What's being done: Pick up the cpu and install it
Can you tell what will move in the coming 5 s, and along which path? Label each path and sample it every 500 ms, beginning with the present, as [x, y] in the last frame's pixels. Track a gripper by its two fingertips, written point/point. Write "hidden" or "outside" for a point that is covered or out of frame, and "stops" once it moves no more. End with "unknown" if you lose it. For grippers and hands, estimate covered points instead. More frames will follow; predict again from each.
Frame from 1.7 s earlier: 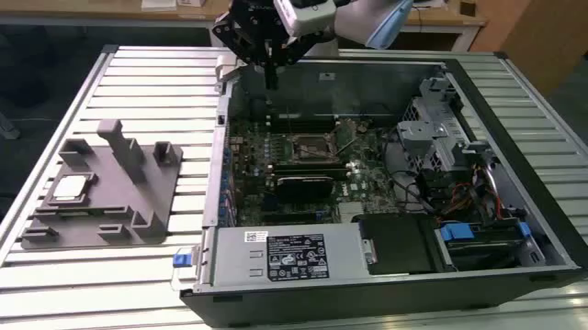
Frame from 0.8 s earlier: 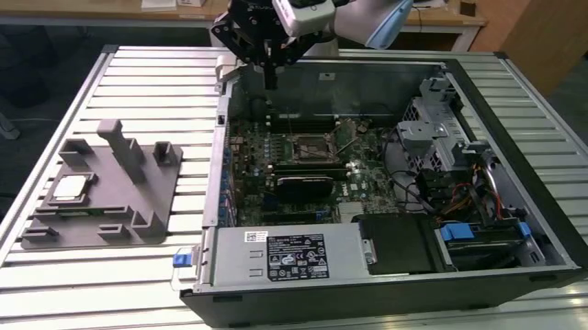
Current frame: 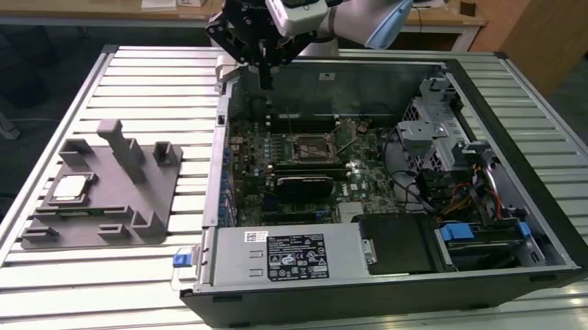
gripper: [266, 86]/[265, 86] [262, 86]/[261, 86] [258, 86]/[257, 86] [254, 86]/[254, 86] [249, 86]/[249, 86] [243, 86]/[243, 86] [237, 86]/[237, 86] [231, 86]/[230, 86] [224, 86]/[223, 86] [217, 86]/[216, 86] [210, 86]/[209, 86]

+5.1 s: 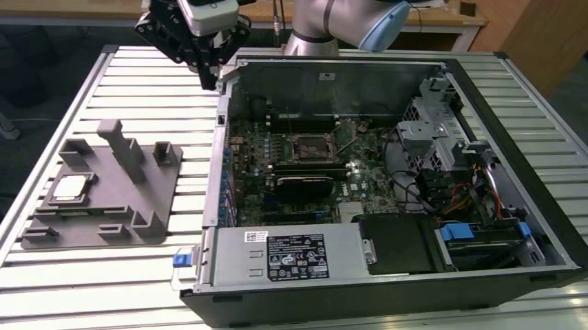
gripper: [209, 86]/[208, 86] [202, 86]/[201, 86] [194, 86]/[193, 86] [184, 86]/[184, 86] [176, 86]/[176, 86] [169, 87]/[169, 87] [162, 87]/[162, 87] [154, 87]/[153, 87] [146, 88]/[146, 88] [140, 88]/[139, 88] [133, 88]/[133, 88]

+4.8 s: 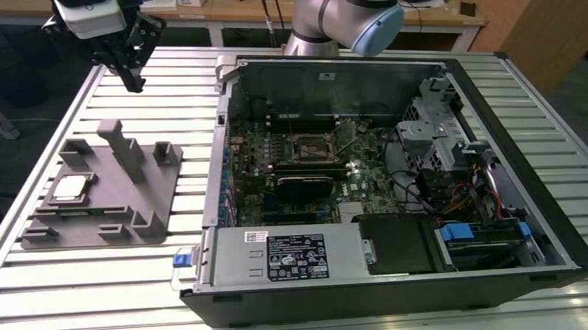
gripper: [136, 88]/[135, 88] [129, 89]/[129, 89] [124, 89]/[123, 89] [118, 90]/[118, 90] [112, 90]/[112, 90] [107, 91]/[106, 91] [101, 92]/[100, 91] [95, 92]/[95, 92] [89, 93]/[88, 93] [82, 94]/[82, 94] [77, 95]/[76, 95]

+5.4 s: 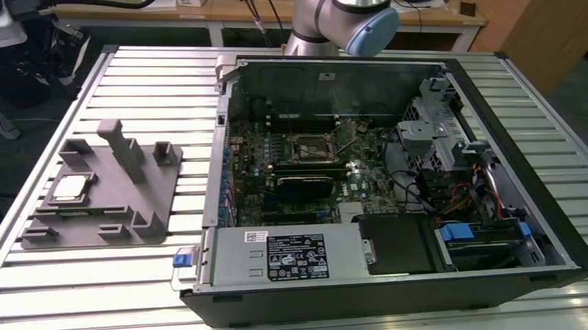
gripper: [72, 96]/[72, 96] [69, 99]/[68, 99] [67, 101]/[67, 101] [65, 105]/[64, 105] [62, 108]/[62, 108] [61, 111]/[61, 111] [62, 115]/[61, 115] [63, 119]/[62, 119] [64, 123]/[63, 123] [64, 126]/[64, 126] [64, 130]/[63, 130]

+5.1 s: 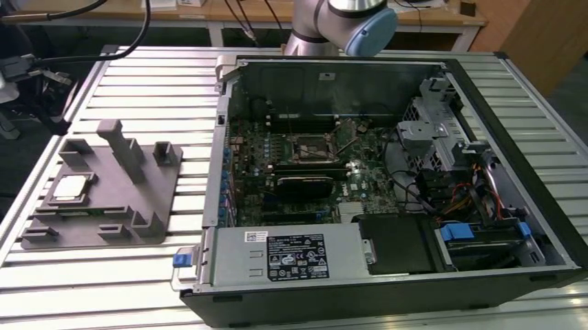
gripper: [63, 131]/[63, 131] [62, 133]/[61, 133] [59, 136]/[58, 136] [56, 138]/[56, 138] [56, 138]/[56, 138] [56, 139]/[56, 139] [55, 141]/[55, 140] [55, 143]/[54, 143] [54, 145]/[53, 145] [53, 147]/[52, 147] [53, 151]/[52, 151]

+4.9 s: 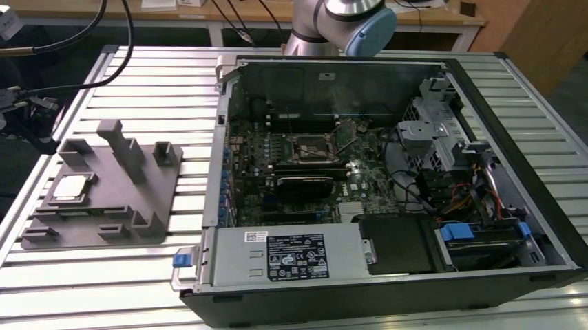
gripper: [53, 150]/[52, 150] [54, 154]/[53, 154] [54, 157]/[54, 157] [55, 160]/[55, 160] [56, 163]/[55, 163] [58, 166]/[57, 166] [60, 169]/[59, 169] [61, 171]/[61, 171] [63, 174]/[63, 174] [64, 176]/[64, 176] [65, 178]/[65, 178]

